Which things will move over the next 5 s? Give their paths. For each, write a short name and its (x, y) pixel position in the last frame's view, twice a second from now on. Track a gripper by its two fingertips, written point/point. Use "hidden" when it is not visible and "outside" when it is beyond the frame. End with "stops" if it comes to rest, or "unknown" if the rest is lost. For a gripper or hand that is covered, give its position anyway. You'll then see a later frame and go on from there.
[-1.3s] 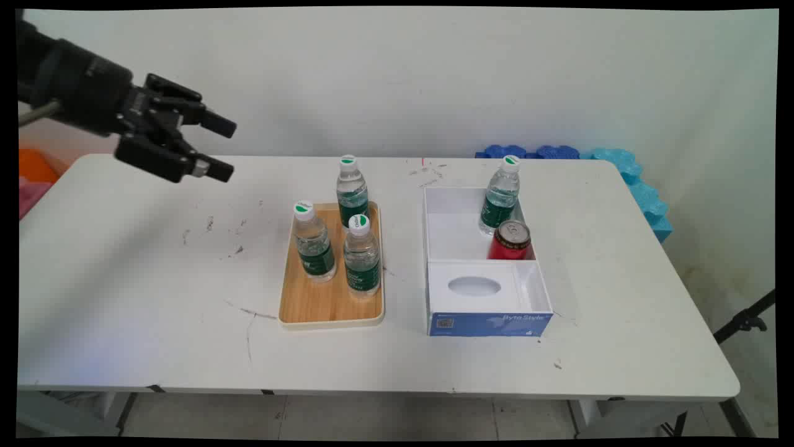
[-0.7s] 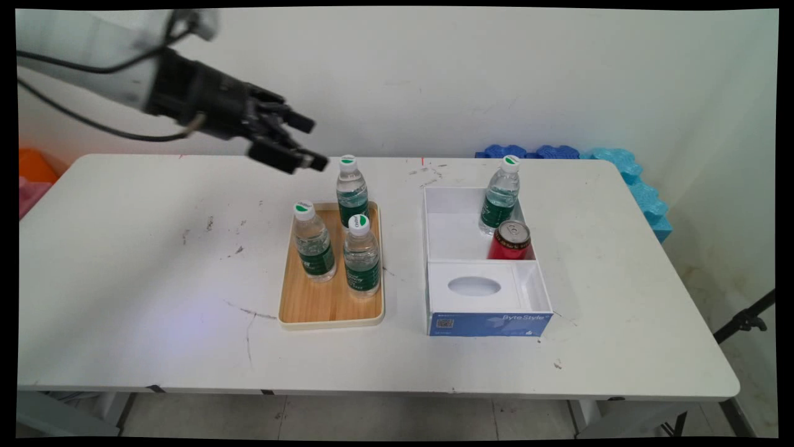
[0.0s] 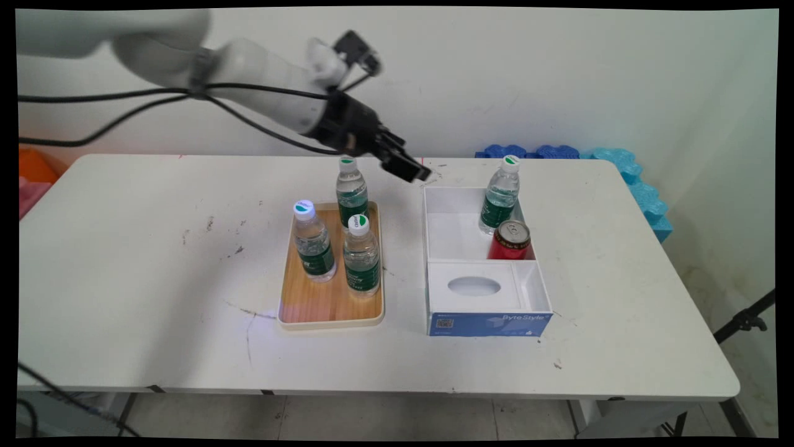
green-label water bottle: (500, 197) (500, 197) (500, 197) (501, 197) (501, 197) (500, 190) (481, 160) (456, 125) (399, 118) (358, 122) (328, 127)
green-label water bottle: (352, 197) (352, 197) (352, 197) (352, 197) (352, 197) (352, 197) (352, 197) (352, 197) (352, 197) (342, 200) (329, 204)
black robot gripper: (428, 175)/(404, 144) (476, 188)/(455, 166) (505, 195)/(485, 175) (511, 198)/(494, 180) (517, 201)/(503, 186) (514, 193)/(501, 179) (494, 162)/(481, 148) (470, 126)/(458, 111) (410, 122)/(402, 104) (368, 127)/(362, 105) (336, 132)/(331, 107)

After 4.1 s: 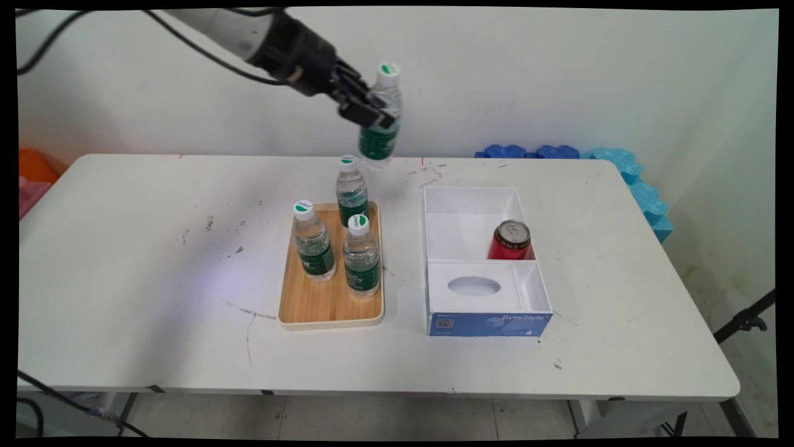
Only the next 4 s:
green-label water bottle: (381, 118) (350, 123) (320, 128) (311, 127) (302, 146) (287, 174) (280, 194) (293, 207) (308, 211)
green-label water bottle: (352, 197) (339, 201) (325, 205) (325, 216) (325, 217) (326, 211) stops
black robot gripper: (392, 123)/(385, 104) (360, 128)/(353, 106) (327, 134)/(322, 108) (319, 133)/(313, 107) (309, 152)/(305, 125) (292, 179)/(289, 152) (285, 199)/(283, 172) (296, 212)/(294, 186) (310, 215)/(308, 191)

